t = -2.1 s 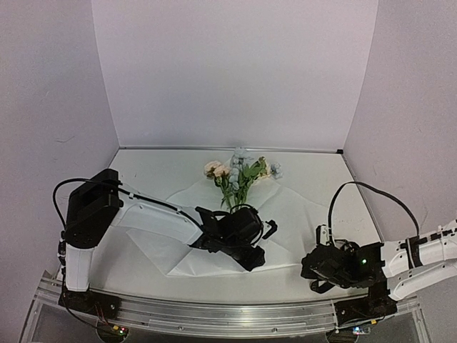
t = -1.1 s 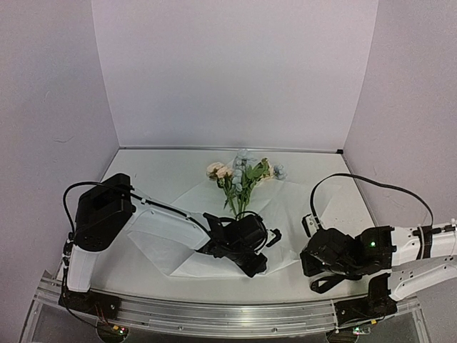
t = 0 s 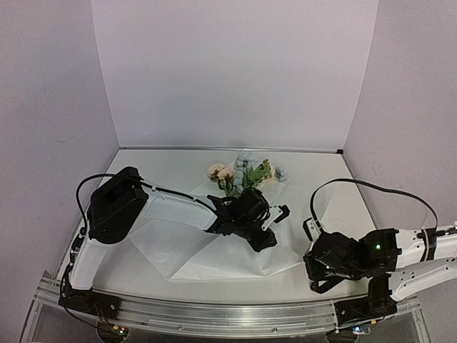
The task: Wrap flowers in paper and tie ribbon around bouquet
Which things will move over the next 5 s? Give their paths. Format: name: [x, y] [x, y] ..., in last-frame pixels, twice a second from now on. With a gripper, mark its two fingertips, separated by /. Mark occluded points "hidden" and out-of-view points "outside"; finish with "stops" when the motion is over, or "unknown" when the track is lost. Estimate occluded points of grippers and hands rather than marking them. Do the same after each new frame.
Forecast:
white wrapping paper: [232, 228] [231, 228] [232, 231] [233, 232] [233, 232] [231, 230] [218, 230] [215, 231] [213, 232] stops
left gripper: [276, 243]/[274, 245] [276, 245]/[274, 247] [268, 232]/[266, 234] [226, 249]/[225, 252] [204, 268]/[202, 271] [209, 265]/[207, 268] [206, 257]/[204, 259] [206, 256]/[204, 258] [209, 253]/[207, 256] [213, 239]/[211, 241] [218, 229]/[217, 232]
right gripper: [304, 260]/[306, 264] [301, 259]/[303, 262] [304, 259]/[306, 263] [307, 260]/[308, 264] [307, 260]/[308, 264] [301, 259]/[302, 262] [274, 262]/[276, 265] [251, 259]/[253, 263] [234, 258]/[237, 262] [227, 257]/[229, 260] [226, 257]/[228, 259]

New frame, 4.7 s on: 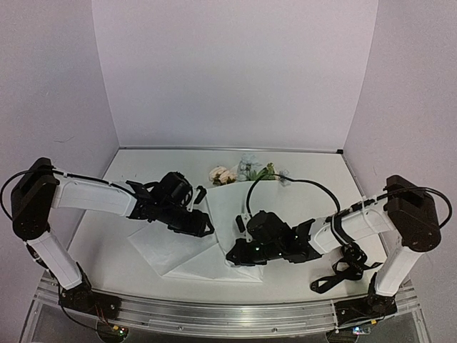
left gripper: [214, 230]/[213, 232] [221, 229]/[220, 231] [222, 228]/[220, 230] [221, 227]/[219, 230] [220, 225]/[219, 228] [219, 220]/[217, 223] [227, 238]/[226, 241] [233, 263]/[231, 266] stops
right gripper: [226, 257]/[228, 259] [226, 257]/[228, 259] [230, 258]/[231, 260] [236, 261]/[237, 264] [243, 270]/[245, 273] [248, 276]/[250, 279] [248, 277]/[250, 279] [248, 271]/[250, 273] [250, 263]/[252, 265] [256, 254]/[258, 256] [259, 240]/[262, 244]

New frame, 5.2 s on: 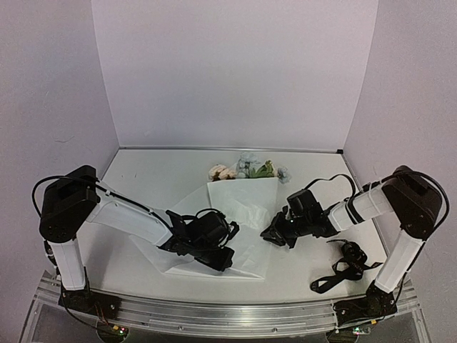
left gripper: [232, 264]/[230, 267] [232, 263]/[230, 267] [232, 263]/[229, 267] [229, 263]/[227, 267] [221, 263]/[218, 267] [213, 254]/[208, 257] [186, 264]/[181, 268] [176, 264]/[172, 268] [166, 264]/[162, 267] [162, 264]/[159, 267] [164, 258]/[162, 261]
right gripper: [260, 234]/[264, 239] [265, 219]/[268, 223] [271, 204]/[273, 208] [274, 193]/[277, 197] [267, 201]/[272, 206] [234, 256]/[240, 259] [220, 261]/[225, 264] [217, 260]/[222, 264] [214, 260]/[219, 264] [212, 260]/[217, 263] [211, 259]/[216, 262]

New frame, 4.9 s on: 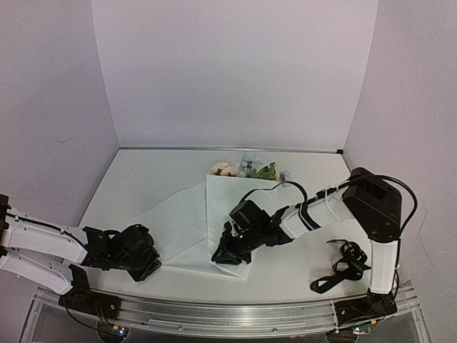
white wrapping paper: [208, 227] [212, 224] [207, 229] [210, 231] [210, 232] [209, 232] [209, 232] [209, 232] [220, 229] [227, 229] [231, 228]
left gripper: [161, 263]/[159, 266] [173, 240]/[171, 244] [158, 260]/[156, 264] [162, 258]/[160, 261] [159, 262]/[157, 264] [159, 262]/[157, 264] [158, 261]/[156, 264] [157, 260]/[155, 263] [177, 244]/[175, 247] [191, 252]/[190, 254] [204, 252]/[202, 255]
right gripper: [211, 259]/[216, 262] [210, 259]/[215, 262] [208, 264]/[216, 266] [209, 272]/[216, 272] [209, 272]/[217, 272] [195, 272]/[201, 273] [191, 272]/[196, 274] [188, 272]/[192, 275] [187, 273]/[191, 276] [186, 279]/[190, 282] [204, 269]/[208, 272]

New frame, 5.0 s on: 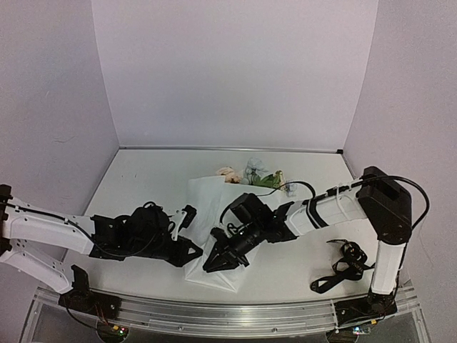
white wrapping paper: [231, 228] [234, 230] [236, 231] [238, 232] stops
left gripper: [203, 252]/[201, 254] [217, 254]/[215, 257] [225, 264]/[223, 267] [230, 264]/[229, 267] [235, 263]/[234, 267] [240, 262]/[239, 266] [246, 262]/[244, 265] [249, 262]/[248, 265] stops
right gripper: [203, 269]/[207, 272] [224, 271]/[228, 275] [232, 273]/[236, 276] [251, 254]/[262, 261] [259, 245]/[268, 251] [266, 237]/[272, 242] [272, 234]/[279, 239] [269, 229]/[278, 236] [259, 222]/[268, 230] [259, 226]/[268, 234] [260, 228]/[266, 233]

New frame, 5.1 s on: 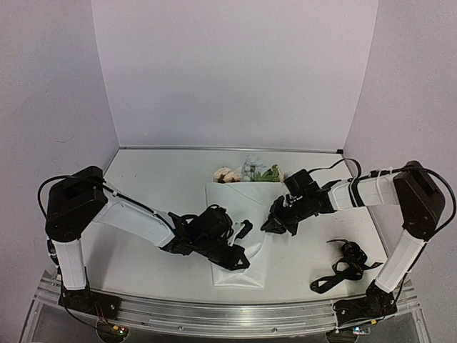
left gripper: [250, 264]/[248, 268] [237, 260]/[236, 263] [225, 255]/[223, 258] [223, 261]/[221, 263] [225, 270]/[223, 273] [228, 280]/[226, 282] [226, 281]/[224, 284] [225, 282]/[223, 285] stops
right gripper: [261, 229]/[265, 232] [262, 231]/[266, 234] [263, 234]/[267, 236] [265, 235]/[270, 237] [268, 236]/[272, 238] [270, 237]/[275, 239] [264, 245]/[268, 247] [256, 254]/[259, 257] [248, 264]/[251, 266] [247, 268]/[250, 270] [246, 273]/[249, 275]

